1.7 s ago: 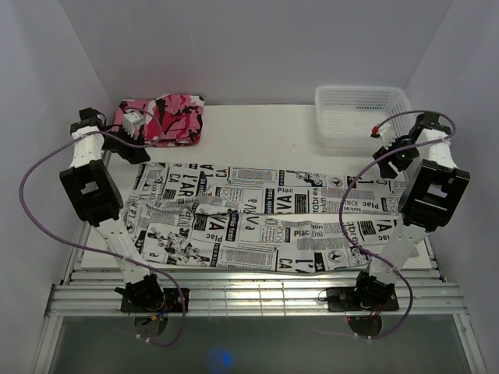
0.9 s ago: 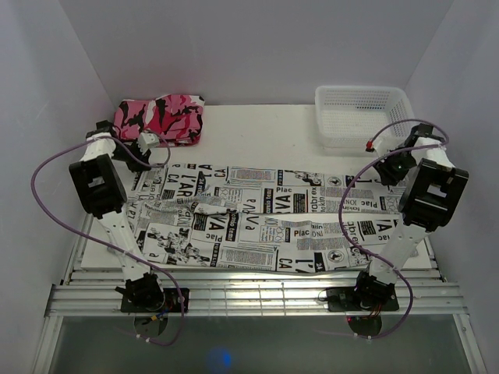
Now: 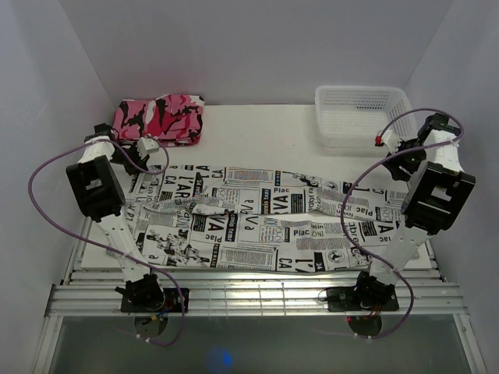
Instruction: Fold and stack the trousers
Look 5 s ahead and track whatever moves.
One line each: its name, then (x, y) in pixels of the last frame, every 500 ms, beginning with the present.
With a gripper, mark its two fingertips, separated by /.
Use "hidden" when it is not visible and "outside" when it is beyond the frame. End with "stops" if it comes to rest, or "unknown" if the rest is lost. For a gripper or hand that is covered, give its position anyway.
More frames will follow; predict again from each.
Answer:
newspaper-print trousers: (259, 220) (259, 220) (257, 217) (245, 227) (237, 235) (238, 236) (242, 230) (244, 217) stops
robot's left gripper: (146, 170)/(147, 171) (146, 169)/(147, 171) (140, 167)/(141, 168) (108, 154)/(110, 155) (88, 235)/(106, 244) (81, 219)/(102, 235) (128, 233)/(139, 240) (130, 213)/(137, 215) (127, 214)/(141, 220) stops
robot's right gripper: (393, 180)/(400, 166) (393, 194)/(396, 188) (395, 182)/(395, 182) (411, 171)/(411, 171) (393, 264)/(407, 248) (417, 235)/(432, 214) (365, 247)/(372, 236) (372, 214)/(383, 205) (382, 217)/(395, 214) (378, 220)/(390, 219) (381, 218)/(381, 218)

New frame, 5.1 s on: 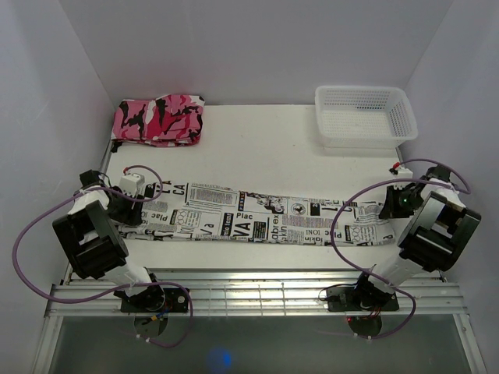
robot's left gripper: (126, 216)/(141, 222) (126, 216)/(141, 222) (126, 216)/(141, 222) (126, 216)/(141, 222) (126, 216)/(141, 222) (126, 216)/(141, 222) (128, 216)/(142, 222) (123, 194)/(140, 198) (127, 173)/(140, 175) (127, 193)/(139, 194) (135, 192)/(135, 192)
robot's right gripper: (380, 216)/(380, 216) (385, 216)/(385, 216) (388, 203)/(388, 203) (378, 216)/(388, 216) (388, 225)/(399, 226) (390, 228)/(390, 228) (394, 238)/(394, 238) (400, 237)/(419, 237) (367, 200)/(385, 189) (296, 197)/(301, 188) (294, 222)/(297, 218)

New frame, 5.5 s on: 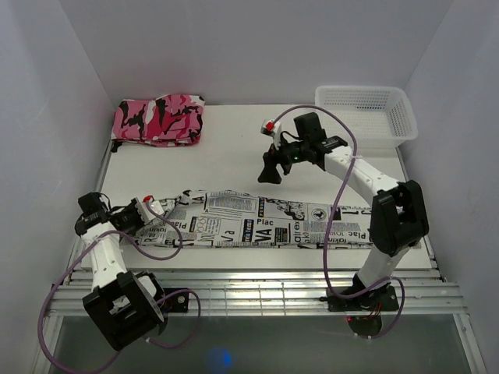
newspaper-print trousers: (257, 222) (253, 221) (253, 221) (253, 221) (257, 223) (266, 225) stops
robot's left gripper: (154, 212)/(154, 212) (135, 182)/(147, 196) (152, 171)/(161, 181) (172, 186)/(176, 190) (176, 191)/(176, 191) (178, 214)/(178, 214) (179, 219)/(179, 219) stops
robot's right gripper: (257, 181)/(264, 166) (240, 205)/(242, 199) (245, 207)/(245, 205) (244, 208)/(244, 205) (241, 203)/(246, 190) (222, 191)/(228, 182) (212, 217)/(214, 214) (197, 216)/(203, 213) (189, 221)/(195, 218) (189, 217)/(195, 215) (189, 213)/(195, 212)

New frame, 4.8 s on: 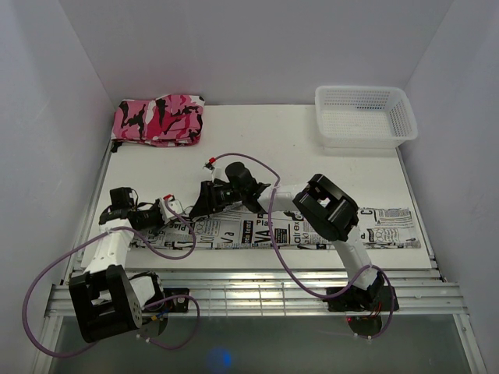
newspaper-print trousers: (268, 227) (268, 226) (268, 227) (268, 226) (268, 224) (262, 220) (252, 214) (247, 211) stops
robot's left gripper: (179, 218)/(179, 218) (179, 218)/(179, 218) (180, 215)/(180, 215) (180, 213)/(180, 213) (179, 210)/(179, 210) (177, 205)/(177, 205) (163, 167)/(168, 170) (135, 176)/(147, 178) (128, 217)/(138, 214) (120, 207)/(134, 208) (122, 207)/(136, 208)
robot's right gripper: (189, 214)/(195, 213) (190, 211)/(195, 210) (190, 213)/(199, 211) (188, 213)/(189, 213) (189, 206)/(189, 206) (198, 176)/(203, 171) (236, 172)/(240, 162) (310, 226)/(319, 219) (336, 206)/(350, 200) (403, 227)/(421, 232) (397, 234)/(401, 235)

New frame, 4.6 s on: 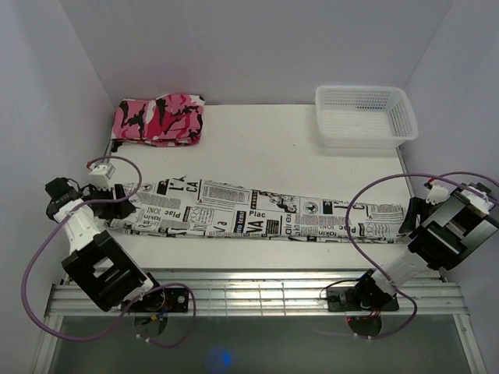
newspaper-print trousers: (245, 212) (245, 212) (243, 210) (223, 210) (216, 209) (209, 209) stops
robot's left gripper: (120, 206)/(135, 207) (122, 207)/(137, 208) (123, 206)/(139, 207) (124, 207)/(141, 208) (127, 209)/(145, 208) (129, 211)/(147, 210) (129, 211)/(147, 210) (148, 195)/(162, 200) (205, 202)/(215, 202) (218, 213)/(227, 211) (227, 213)/(227, 213)
robot's right gripper: (400, 232)/(417, 236) (396, 234)/(396, 234) (386, 198)/(386, 198) (303, 192)/(304, 192) (256, 205)/(256, 205) (236, 216)/(237, 215) (224, 214)/(227, 213) (243, 202)/(248, 195) (291, 222)/(298, 220) (299, 220)/(311, 219) (296, 219)/(307, 220)

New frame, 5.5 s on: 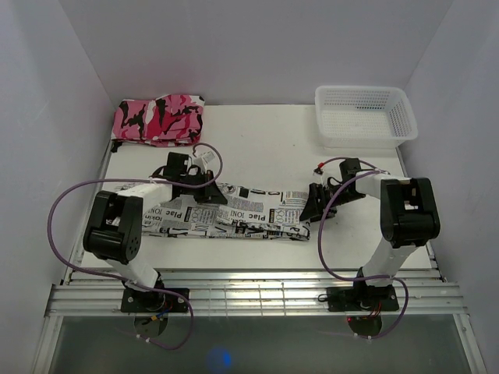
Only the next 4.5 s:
newspaper-print trousers: (207, 210) (206, 210) (205, 210) (212, 209) (256, 207) (258, 203) (237, 203) (227, 205) (222, 204) (219, 204)
robot's left gripper: (227, 202)/(227, 202) (224, 209)/(225, 209) (214, 207)/(219, 207) (186, 189)/(198, 187) (128, 205)/(145, 199) (159, 211)/(167, 208) (172, 211)/(172, 211) (176, 209)/(176, 209) stops
robot's right gripper: (300, 219)/(308, 221) (305, 221)/(305, 221) (299, 217)/(306, 220) (300, 220)/(300, 220) (351, 206)/(351, 206) (343, 187)/(343, 187) (291, 170)/(291, 170) (238, 178)/(238, 178) (210, 174)/(210, 174) (193, 187)/(193, 187)

